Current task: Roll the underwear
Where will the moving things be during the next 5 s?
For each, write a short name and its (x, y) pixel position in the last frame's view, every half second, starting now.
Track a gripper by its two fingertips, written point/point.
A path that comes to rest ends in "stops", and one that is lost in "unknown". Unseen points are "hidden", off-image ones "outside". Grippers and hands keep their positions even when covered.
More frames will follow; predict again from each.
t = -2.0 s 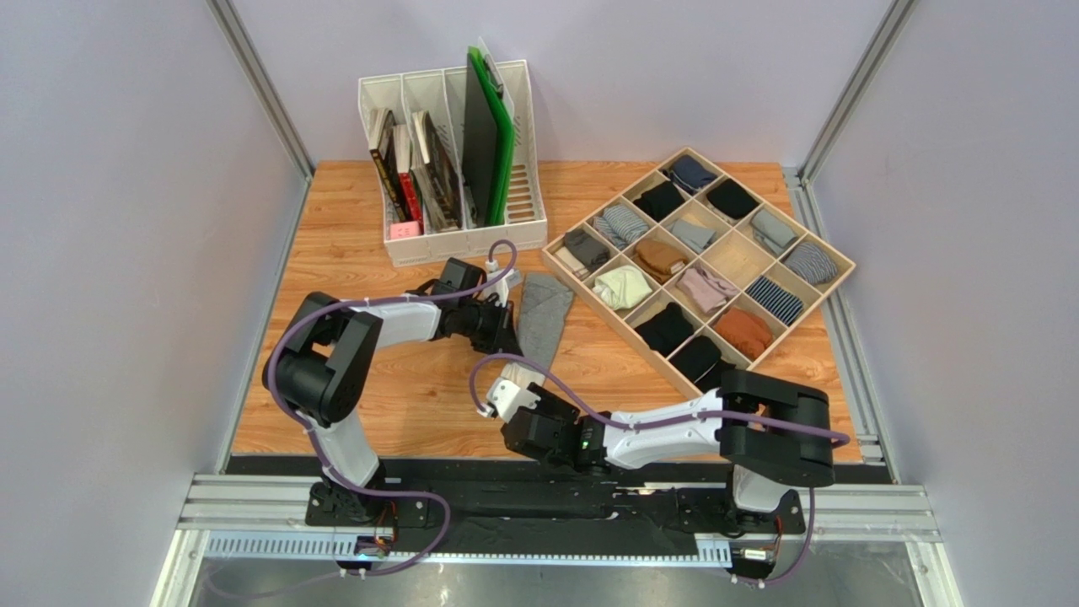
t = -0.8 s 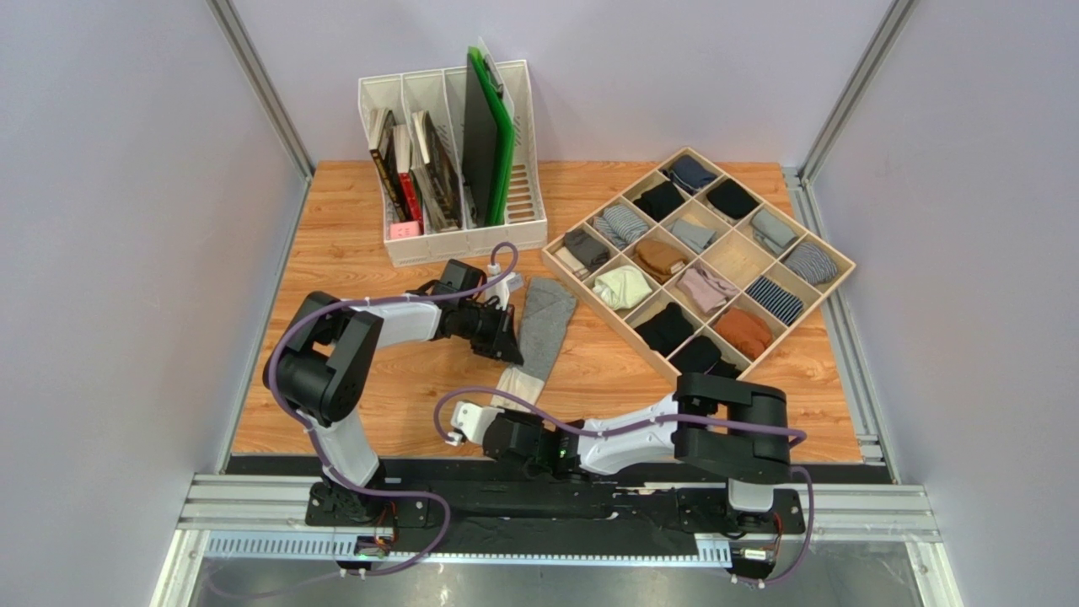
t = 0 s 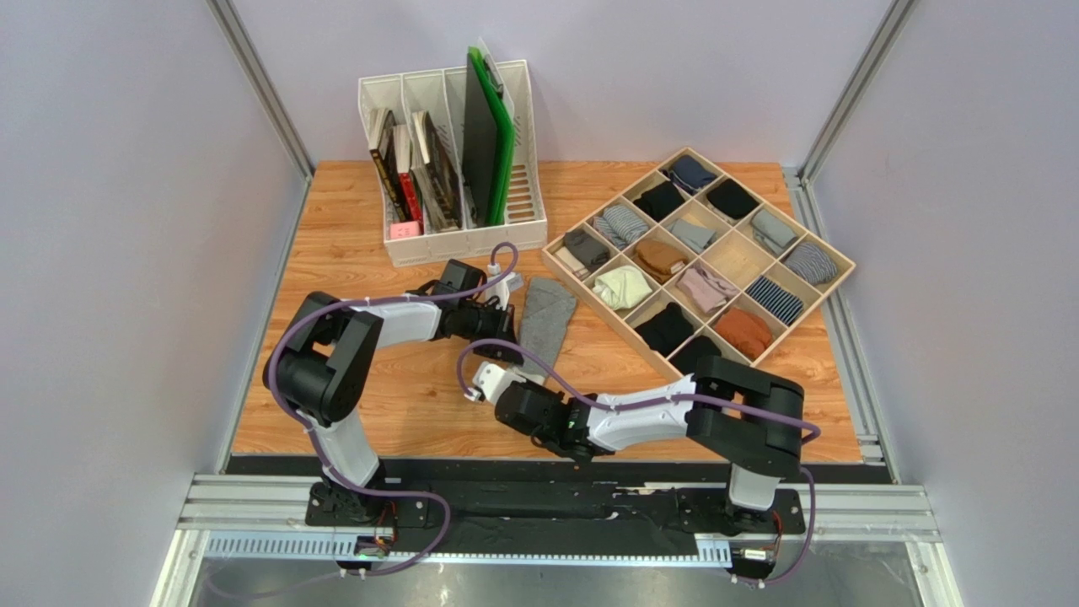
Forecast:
robot's left gripper: (523, 362)/(523, 362) (522, 362)/(522, 362) (519, 356)/(519, 356) (521, 349)/(521, 349) (521, 348)/(521, 348) (521, 348)/(521, 348) (521, 348)/(521, 348) (521, 348)/(521, 348) (522, 348)/(522, 348) (502, 340)/(514, 342) (476, 325)/(492, 326)
robot's right gripper: (531, 394)/(531, 394) (533, 382)/(533, 382) (522, 394)/(538, 369) (545, 403)/(560, 378) (527, 406)/(539, 383) (514, 405)/(523, 385) (516, 392)/(516, 392) (534, 366)/(534, 366) (537, 356)/(537, 356) (542, 340)/(542, 340) (549, 328)/(549, 328)

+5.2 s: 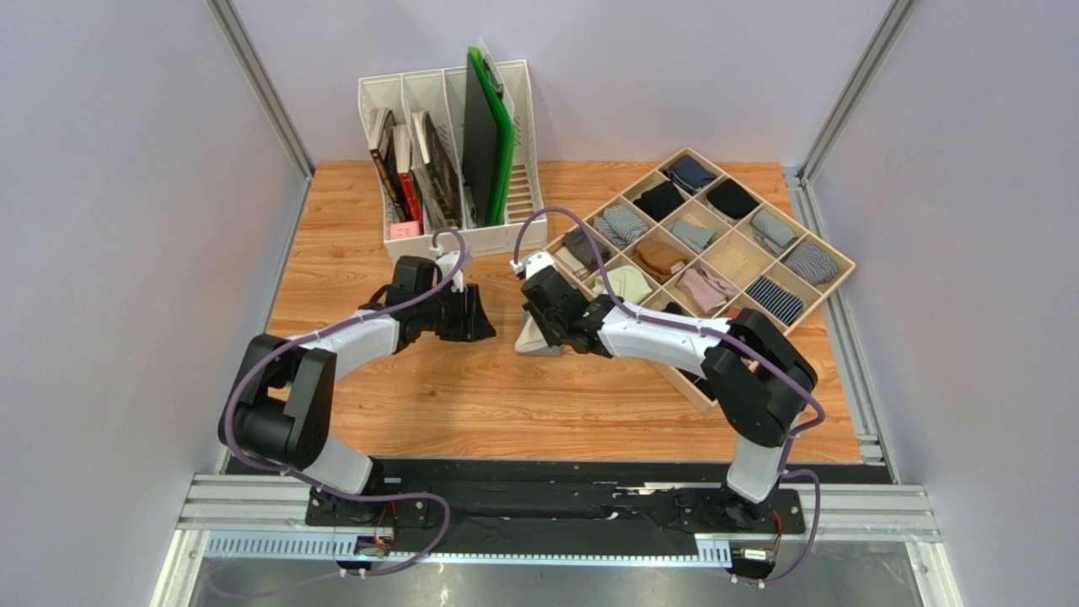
robot's left gripper: (480, 331)/(496, 332) (512, 333)/(525, 336) (524, 343)/(532, 344) (524, 340)/(531, 340) (528, 335)/(531, 335) (528, 336)/(531, 336) (528, 337)/(532, 337) (531, 336)/(535, 336) (538, 335)/(542, 335) stops
robot's right gripper: (554, 324)/(554, 324) (562, 326)/(562, 326) (561, 321)/(564, 320) (564, 316)/(580, 311) (556, 333)/(568, 329) (555, 332)/(566, 329) (560, 334)/(560, 334) (568, 344)/(568, 344) (571, 336)/(571, 336) (584, 345)/(584, 345) (586, 343)/(586, 343)

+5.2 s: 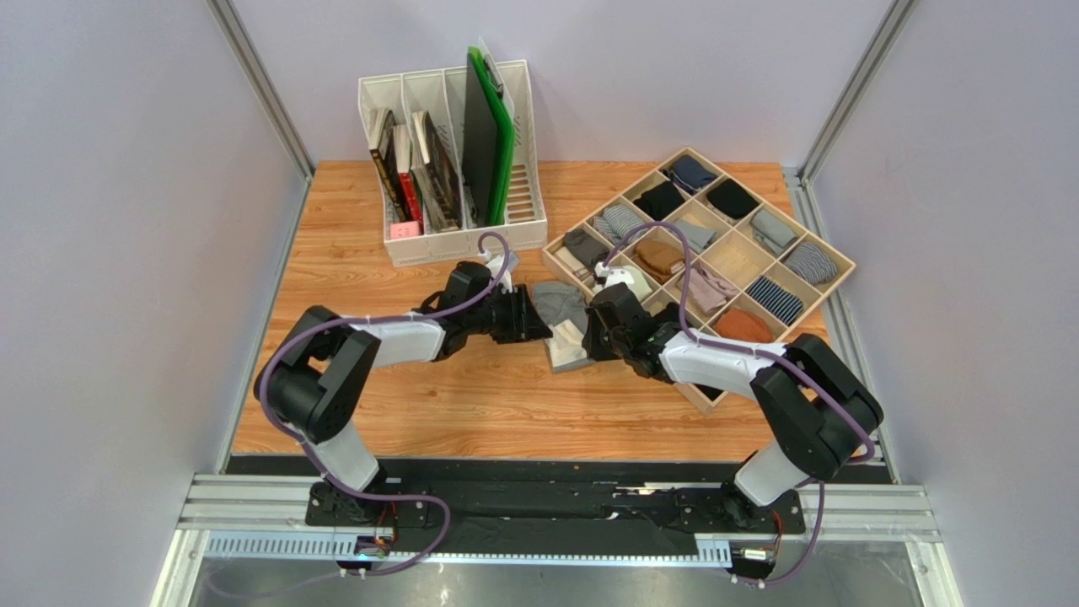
robot's right gripper: (586, 343)/(586, 343) (585, 344)/(585, 344) (581, 345)/(586, 344) (562, 323)/(576, 319) (558, 330)/(572, 325) (559, 328)/(573, 323) (570, 325)/(572, 324) (576, 322)/(576, 322) (579, 322)/(589, 319) (574, 351)/(593, 337) (557, 389)/(568, 371)

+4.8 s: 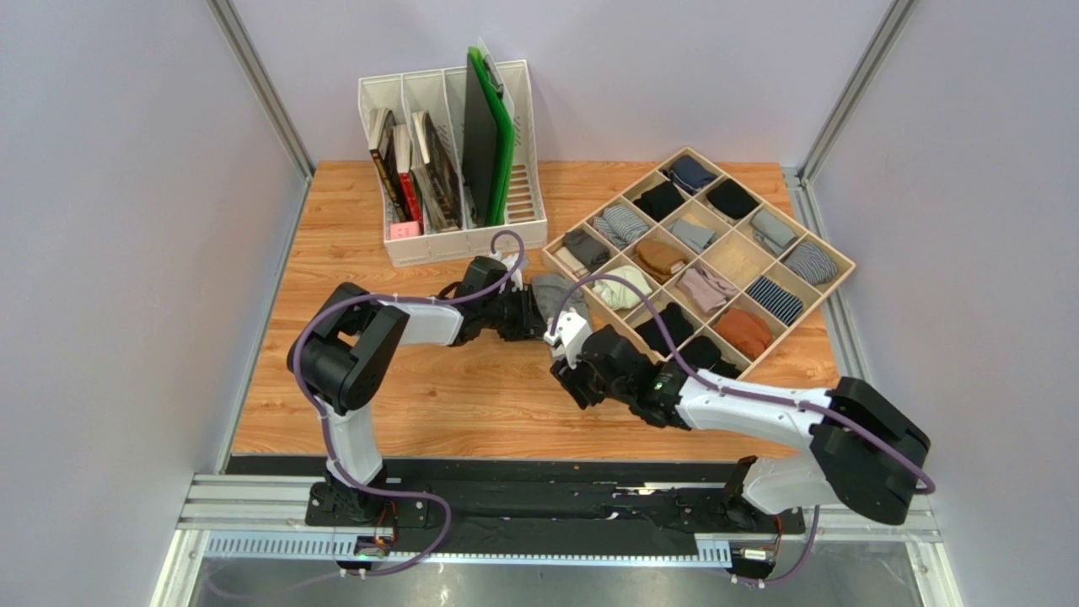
grey underwear with cream waistband: (565, 315) (567, 315) (568, 315) (570, 318) (570, 329) (567, 335) (566, 341) stops
robot's left gripper: (547, 335)/(552, 335) (551, 336)/(556, 336) (552, 336)/(558, 336) (553, 336)/(558, 336) (554, 357)/(561, 358) (539, 362)/(556, 365) (497, 365)/(522, 368) (511, 366)/(529, 381) (531, 361)/(548, 384) (540, 362)/(556, 387) (555, 368)/(562, 378)
robot's right gripper: (566, 384)/(580, 367) (560, 381)/(570, 363) (565, 364)/(571, 355) (566, 359)/(566, 359) (560, 367)/(560, 367) (559, 369)/(559, 369) stops

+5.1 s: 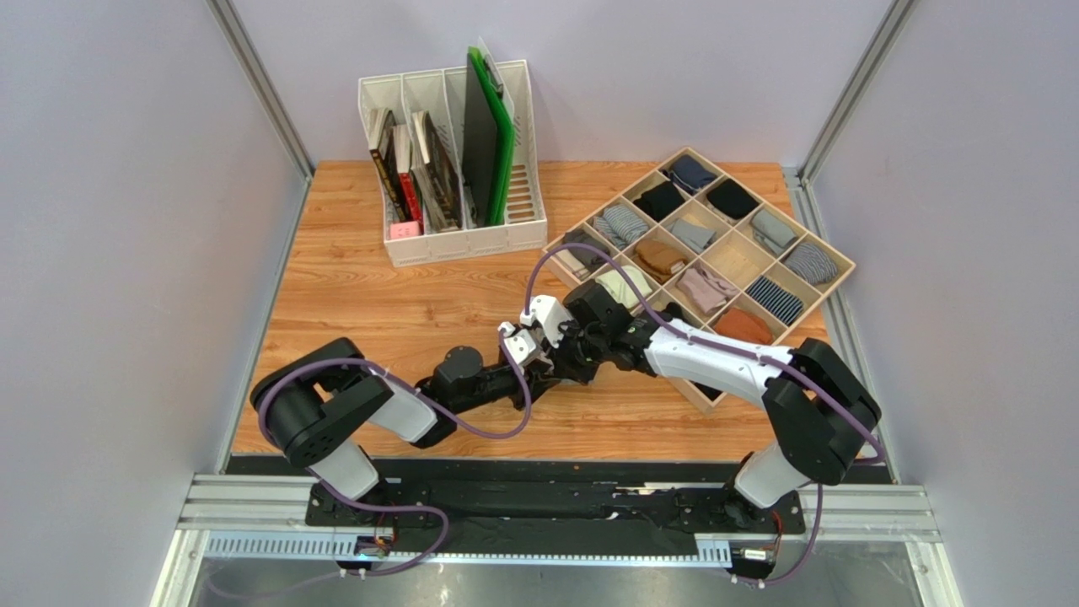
grey underwear with cream waistband: (565, 347) (565, 347) (569, 344) (571, 344) (558, 345) (547, 346) (543, 347) (539, 349) (540, 354) stops
robot's left gripper: (556, 368)/(562, 377) (552, 365)/(564, 383) (562, 372)/(563, 373) (567, 368)/(567, 368) (550, 371)/(550, 371) (541, 373)/(541, 373) (539, 374)/(539, 374) (536, 377)/(536, 377) (516, 365)/(534, 376) (506, 375)/(526, 385) (523, 369)/(527, 371)
robot's right gripper: (558, 374)/(558, 374) (558, 374)/(558, 374) (561, 369)/(561, 369) (564, 367)/(573, 353) (561, 373)/(582, 340) (550, 392)/(567, 357) (551, 395)/(564, 365) (554, 380)/(554, 380) stops

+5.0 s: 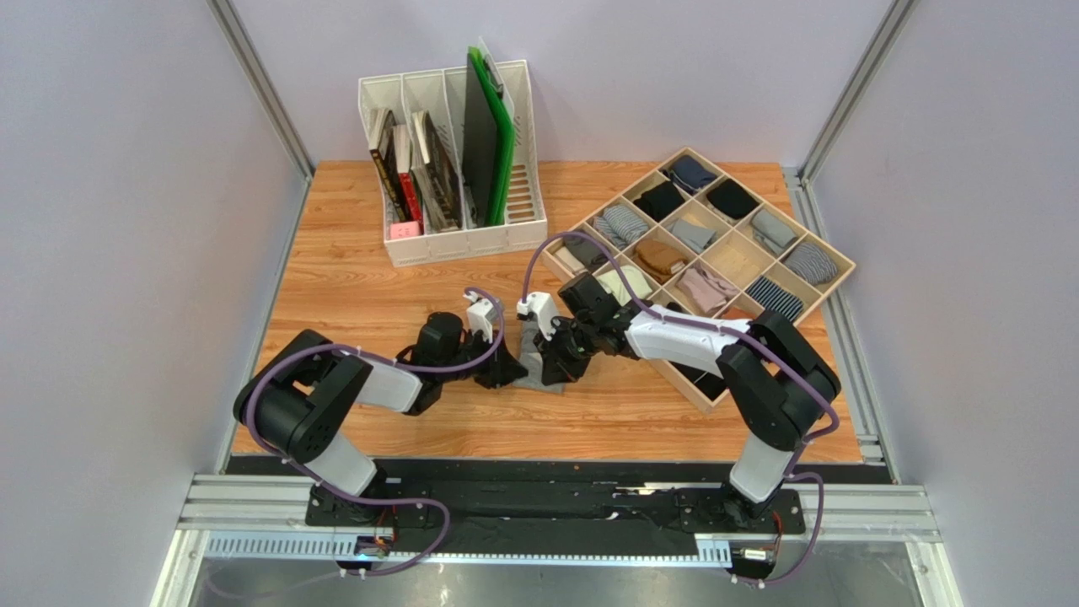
robot's left gripper: (525, 370)/(526, 370) (530, 366)/(530, 366) (526, 369)/(526, 369) (524, 371)/(524, 371) (523, 372)/(523, 372) (523, 372)/(523, 372) (523, 372)/(523, 372) (525, 370)/(525, 370) (499, 364)/(523, 369) (503, 369)/(520, 377) (515, 380)/(528, 388)
robot's right gripper: (546, 379)/(546, 379) (541, 365)/(561, 331) (536, 389)/(545, 366) (532, 394)/(540, 372) (536, 396)/(543, 374) (519, 402)/(525, 379) (533, 394)/(541, 371) (539, 386)/(545, 373) (535, 384)/(535, 384) stops

